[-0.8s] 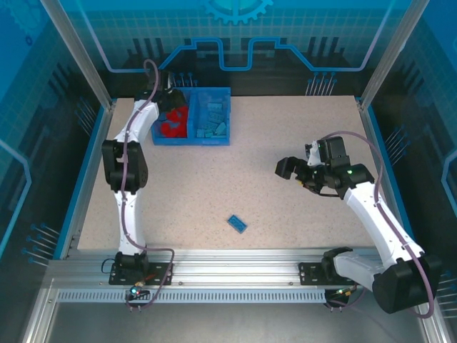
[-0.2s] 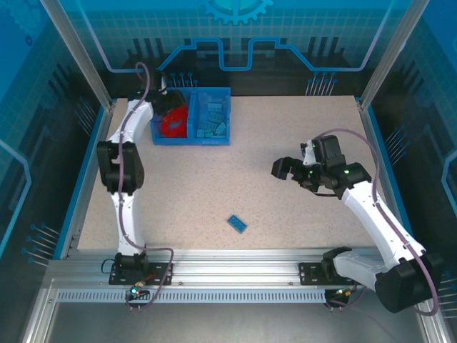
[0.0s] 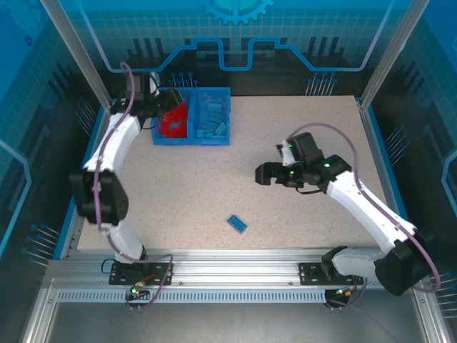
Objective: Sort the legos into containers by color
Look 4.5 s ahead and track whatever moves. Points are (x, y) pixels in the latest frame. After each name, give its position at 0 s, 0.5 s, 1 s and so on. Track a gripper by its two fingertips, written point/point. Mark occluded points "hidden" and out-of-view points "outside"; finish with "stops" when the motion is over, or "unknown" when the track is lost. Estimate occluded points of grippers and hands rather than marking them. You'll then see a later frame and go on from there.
blue lego brick: (237, 224) (237, 224) hidden (224, 156) hidden hidden hidden (201, 124) stops
robot's left gripper: (168, 105)/(179, 99) (177, 151)/(192, 163) (185, 177)/(195, 204) (188, 176)/(198, 203) (185, 169)/(198, 195) (185, 169)/(198, 195) (167, 160)/(189, 174) (150, 173)/(175, 175) (151, 164)/(175, 165) (152, 162)/(175, 163)
robot's right gripper: (258, 177)/(280, 179) (231, 223)/(248, 209) (238, 229)/(245, 221) (228, 190)/(234, 186) (211, 116)/(217, 114) (198, 108)/(210, 107) (203, 97)/(221, 92) (272, 161)/(297, 154) (300, 160)/(326, 158) (299, 167)/(323, 166)

